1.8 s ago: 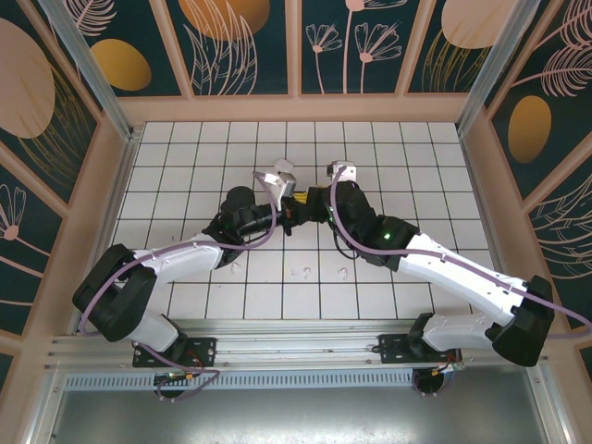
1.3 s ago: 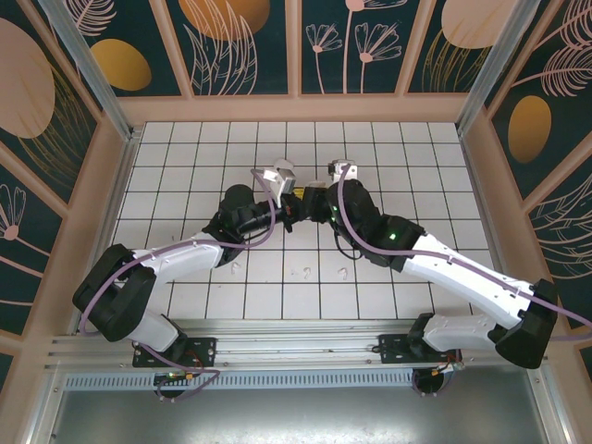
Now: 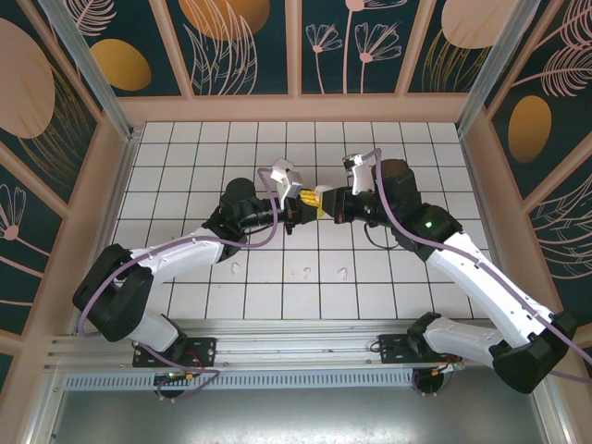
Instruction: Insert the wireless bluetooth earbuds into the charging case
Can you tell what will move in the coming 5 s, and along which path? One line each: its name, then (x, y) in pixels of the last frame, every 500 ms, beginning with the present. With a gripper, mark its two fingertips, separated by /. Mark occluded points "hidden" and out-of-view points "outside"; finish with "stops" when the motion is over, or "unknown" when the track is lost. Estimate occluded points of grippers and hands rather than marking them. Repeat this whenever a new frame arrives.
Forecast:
small white charging case: (323, 194) (300, 191) (274, 202) (266, 209) (266, 212) (266, 213) (266, 213) (267, 213) (269, 215) (279, 213) (287, 211)
robot's left gripper: (325, 201)/(326, 203) (312, 197)/(313, 199) (272, 206)/(274, 208) (268, 215)/(269, 216) (267, 218)/(269, 219) (267, 218)/(269, 219) (267, 218)/(269, 220) (267, 218)/(268, 220) (270, 220)/(271, 222) (280, 218)/(281, 220) (288, 217)/(289, 219)
robot's right gripper: (320, 197)/(322, 197) (322, 198)/(323, 197) (325, 216)/(328, 216) (308, 261)/(314, 262) (305, 263)/(312, 264) (303, 268)/(311, 268) (304, 269)/(311, 268) (306, 263)/(311, 263) (315, 233)/(319, 232) (312, 197)/(316, 196) (295, 190)/(298, 189)

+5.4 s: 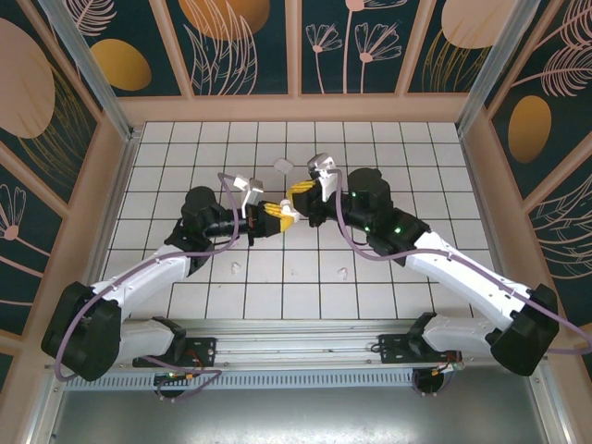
robot's right gripper: (290, 192)/(292, 190) (297, 191)/(299, 188) (298, 196)/(300, 194) (295, 199)/(297, 197) (294, 201)/(296, 198) (291, 203)/(294, 200) (288, 210)/(295, 201) (292, 196)/(305, 186) (299, 190)/(307, 186) (289, 200)/(292, 199) (301, 193)/(306, 190)

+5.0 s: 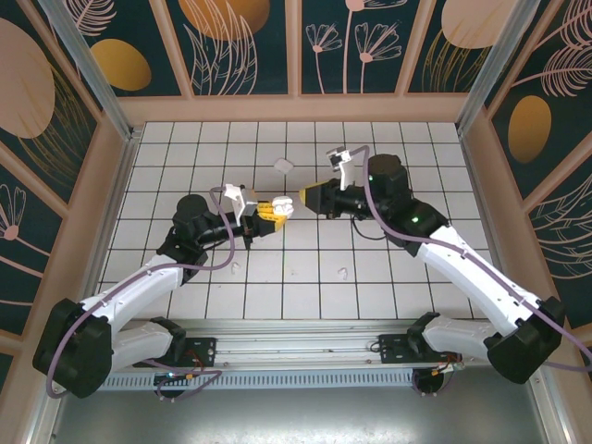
small white charging case: (282, 206) (286, 212) (289, 216) (290, 214) (289, 201) (275, 186) (249, 188) hidden hidden (232, 201) (232, 201)
robot's left gripper: (283, 212)/(284, 215) (284, 217)/(284, 219) (289, 216)/(290, 219) (290, 215)/(290, 218) (292, 207)/(293, 208) (275, 190)/(277, 191) (241, 186)/(242, 186) (239, 204)/(241, 203) (227, 205)/(237, 202) (210, 185)/(226, 183) (216, 184)/(231, 182)
robot's right gripper: (300, 193)/(305, 191) (284, 199)/(291, 196) (279, 205)/(283, 203) (283, 204)/(286, 203) (294, 196)/(297, 194) (331, 172)/(344, 170) (348, 188)/(361, 192) (343, 202)/(355, 206) (337, 203)/(348, 207) (300, 177)/(314, 177) (284, 164)/(299, 162)

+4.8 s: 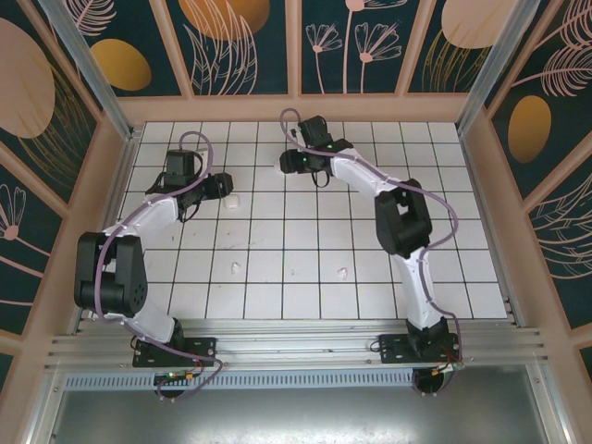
wide white charging case: (284, 166) hidden hidden hidden hidden (294, 226) (291, 218) (290, 209) (288, 195) stops
robot's left gripper: (212, 184)/(228, 182) (219, 186)/(234, 184) (221, 189)/(235, 187) (219, 196)/(233, 194) (232, 213)/(242, 212) (264, 216)/(274, 219) (282, 220)/(290, 225) (288, 220)/(290, 221) (280, 195)/(282, 197) (283, 194)/(284, 196) (285, 195)/(286, 196)
robot's right gripper: (285, 165)/(300, 163) (279, 165)/(297, 161) (276, 174)/(289, 168) (277, 200)/(287, 194) (304, 246)/(313, 240) (297, 229)/(306, 220) (294, 229)/(302, 220) (295, 231)/(309, 216) (324, 190)/(342, 184) (300, 191)/(308, 189) (296, 188)/(299, 185)

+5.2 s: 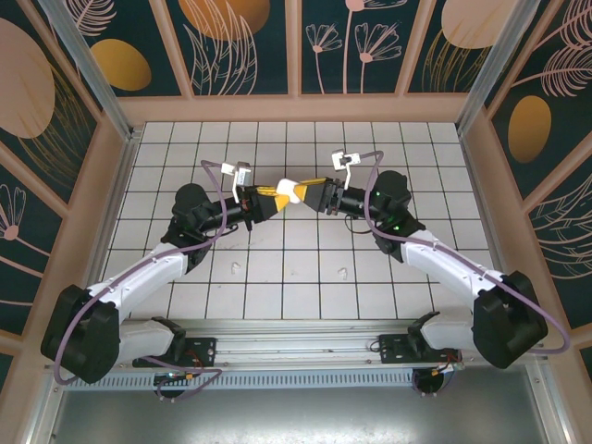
wide white charging case: (289, 191) (290, 193) (294, 195) (296, 201) (295, 205) (295, 203) (296, 204) (293, 202) (292, 201) (274, 200) (220, 196)
robot's left gripper: (285, 195)/(286, 196) (286, 196)/(287, 200) (264, 185)/(275, 204) (278, 194)/(283, 215) (289, 199)/(291, 214) (294, 200)/(296, 213) (294, 208)/(295, 210) (291, 207)/(291, 209) (289, 209)/(289, 211) (273, 209)/(274, 211) (223, 207)/(225, 208)
robot's right gripper: (296, 189)/(298, 186) (293, 193)/(294, 191) (297, 193)/(299, 188) (300, 205)/(300, 198) (299, 207)/(299, 202) (299, 206)/(299, 200) (299, 206)/(301, 193) (299, 198)/(304, 185) (306, 187)/(314, 176) (318, 186)/(328, 178) (291, 213)/(301, 215)

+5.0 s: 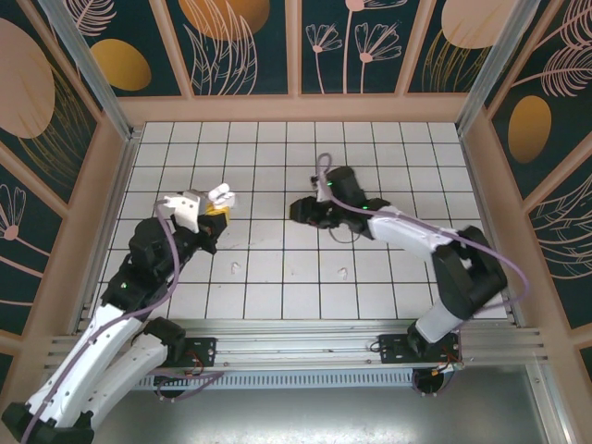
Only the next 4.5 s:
wide white charging case: (220, 196) (207, 199) (193, 202) (185, 203) (189, 205) (203, 205) (235, 208) (247, 208) stops
white earbud: (236, 267) (236, 267) (236, 267) (236, 267) (241, 267) (268, 254) (293, 247) (306, 244) stops
robot's left gripper: (222, 207)/(224, 208) (193, 207)/(196, 208) (185, 212)/(188, 212) (186, 214)/(189, 215) (187, 215)/(190, 216) (201, 215)/(204, 216) (236, 218)/(238, 219) (246, 217)/(248, 219) stops
robot's right gripper: (290, 214)/(299, 216) (238, 254)/(250, 257) (230, 266)/(242, 268) (230, 264)/(240, 266) (232, 265)/(240, 265) (259, 252)/(266, 253) (296, 241)/(303, 243) (303, 238)/(315, 240) (298, 239)/(310, 237) (299, 241)/(310, 236)

